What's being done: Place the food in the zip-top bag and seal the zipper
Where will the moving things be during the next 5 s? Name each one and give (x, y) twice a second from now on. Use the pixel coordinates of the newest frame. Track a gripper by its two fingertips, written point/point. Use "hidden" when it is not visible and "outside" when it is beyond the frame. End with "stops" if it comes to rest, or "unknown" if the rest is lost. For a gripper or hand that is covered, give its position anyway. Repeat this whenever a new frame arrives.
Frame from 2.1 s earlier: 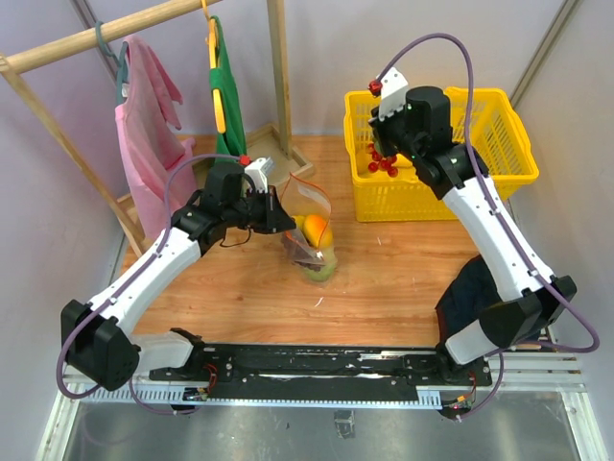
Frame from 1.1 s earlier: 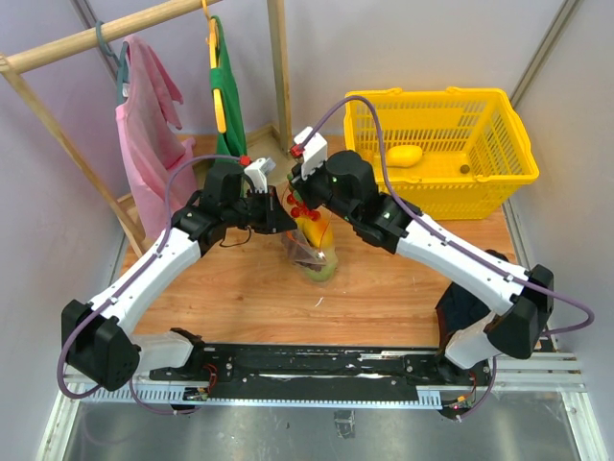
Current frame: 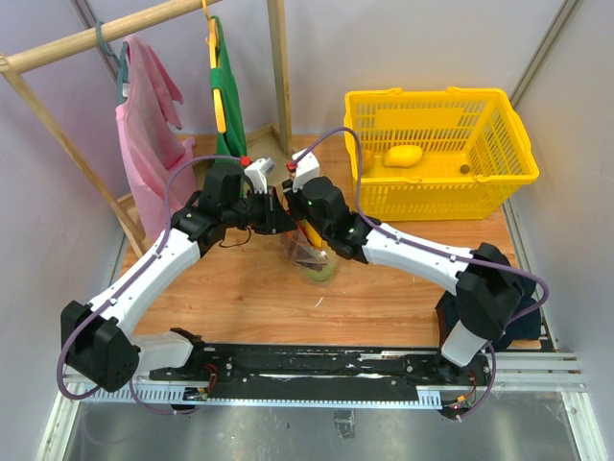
yellow plastic basket: (438, 154) (438, 154) (438, 154) (438, 154) (439, 153) (440, 153) (440, 153) (441, 156) (441, 161) (441, 166) (441, 167)
robot's right gripper: (286, 193)/(293, 189) (289, 192)/(302, 185) (319, 176)/(338, 164) (378, 142)/(405, 134) (371, 152)/(397, 153) (365, 153)/(390, 156) (374, 176)/(402, 175) (391, 213)/(421, 206) (401, 217)/(432, 208) (377, 181)/(403, 173) (359, 183)/(382, 176)

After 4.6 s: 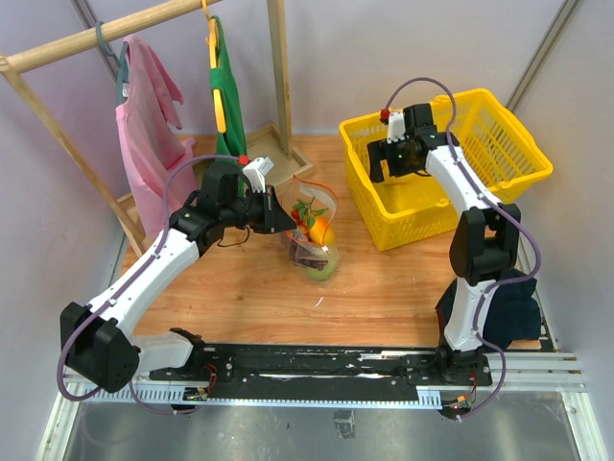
small round orange fruit: hidden hidden hidden hidden hidden hidden (398, 166) (350, 174) (310, 186) (307, 211) (310, 234)
robot's right gripper: (372, 179)/(397, 172) (357, 187)/(379, 181) (352, 188)/(371, 184) (350, 179)/(366, 178) (353, 179)/(367, 178) (368, 161)/(385, 158) (388, 154)/(408, 151) (345, 167)/(364, 160) (301, 198)/(318, 187) (302, 226)/(318, 216) (306, 236)/(323, 222)

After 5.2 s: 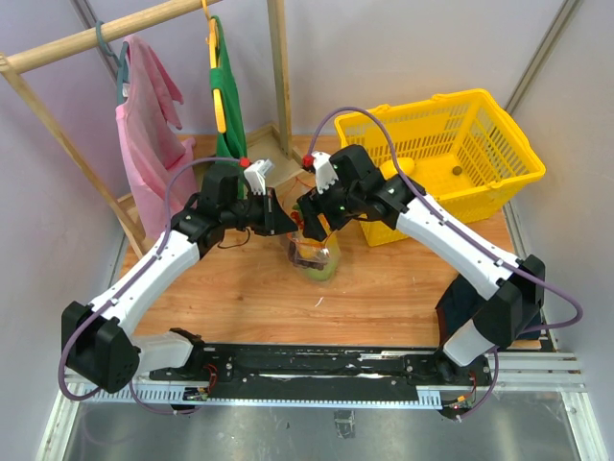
robot's right gripper: (305, 234)/(324, 217) (320, 218)/(342, 200) (330, 209)/(332, 208) (328, 195)/(328, 195) (329, 184)/(346, 170) (377, 147)/(412, 142) (390, 156)/(421, 164) (396, 161)/(422, 176) (392, 162)/(413, 181) (396, 166)/(410, 180) (400, 165)/(415, 178)

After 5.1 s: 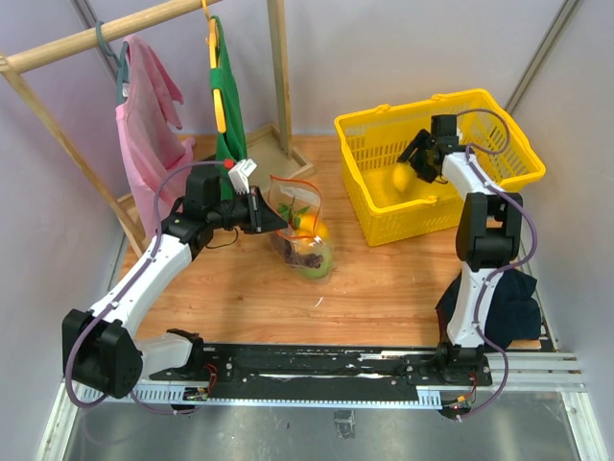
clear zip-top bag: (301, 228) (299, 228) (299, 228) (301, 228) (303, 229) (303, 231) (303, 230) (303, 229) (304, 229) (301, 233) (293, 247)
bunch of red cherry tomatoes: (291, 218) (289, 218) (290, 218) (292, 217) (292, 217) hidden hidden (298, 218) (298, 216) (294, 221) (281, 239)
small round orange fruit: (303, 241) (300, 240) (301, 240) (303, 240) (305, 240) (308, 243) (308, 241) (308, 240) (310, 238) (310, 241) (307, 253)
yellow mango: (403, 174) (426, 152) (420, 150) (363, 158) (300, 184) (298, 211) (291, 218) (287, 220) (288, 219) (286, 228) (277, 253)
robot's left gripper: (287, 224)/(287, 224) (283, 222)/(283, 222) (284, 222)/(284, 222) (286, 223)/(286, 223) (287, 224)/(287, 224) (287, 224)/(287, 224) (287, 224)/(287, 224) (287, 224)/(287, 224) (288, 224)/(288, 224) (293, 229)/(293, 229) (271, 228)/(278, 227)
robot's right gripper: (401, 161)/(417, 174) (423, 133)/(443, 145) (416, 127)/(438, 137) (351, 138)/(375, 140) (286, 171)/(309, 167) (280, 203)/(302, 198) (280, 205)/(311, 196) (315, 222)/(343, 197) (314, 260)/(330, 234) (317, 238)/(318, 236) (314, 245)/(315, 243)

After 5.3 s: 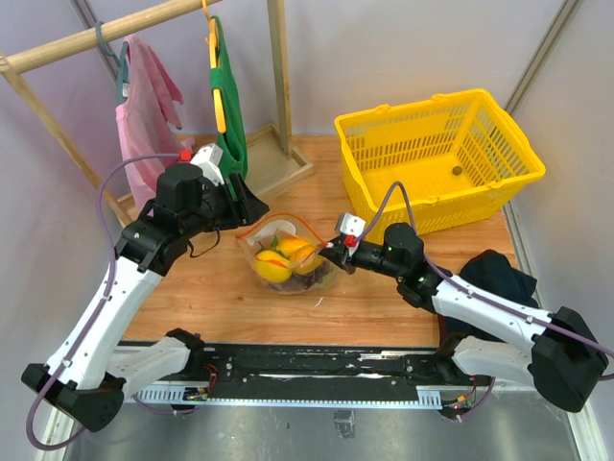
clear zip-top bag: (289, 255) (288, 257) (289, 258) (290, 259) (292, 260) (293, 261) (295, 263) (294, 265) (290, 266) stops
yellow mango: (272, 266) (275, 272) (275, 273) (278, 274) (282, 276) (283, 277) (283, 277) (282, 278) (280, 281) stops
robot's left gripper: (248, 209)/(267, 206) (257, 208)/(279, 213) (274, 225)/(287, 233) (274, 243)/(274, 243) (273, 220)/(290, 236) (318, 223)/(325, 254) (329, 235)/(329, 262) (326, 251)/(326, 251) (321, 253)/(321, 253) (318, 253)/(318, 253) (329, 241)/(329, 260)
robot's right gripper: (315, 249)/(316, 247) (317, 250)/(317, 248) (321, 249)/(322, 247) (327, 242)/(327, 240) (324, 249)/(324, 247) (323, 250)/(324, 248) (323, 251)/(323, 249) (323, 252)/(323, 249) (321, 253)/(323, 244) (322, 254)/(322, 253) (321, 256)/(321, 256)

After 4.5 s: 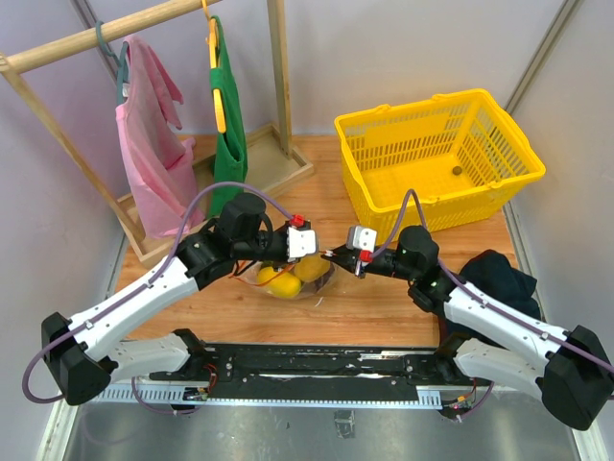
robot's left gripper: (318, 253)/(318, 253) (328, 240)/(328, 260) (334, 252)/(334, 262) (329, 254)/(330, 254) (312, 246)/(312, 246) (320, 254)/(320, 254) (328, 253)/(328, 262) (325, 251)/(326, 258) (320, 251)/(320, 251) stops
robot's right gripper: (322, 254)/(322, 252) (321, 256)/(321, 256) (321, 257)/(321, 256) (323, 253)/(323, 253) (325, 249)/(325, 249) (317, 269)/(320, 245) (315, 257)/(316, 257) (316, 256)/(316, 256) (320, 249)/(320, 249) (317, 260)/(319, 250) (319, 255)/(319, 254)

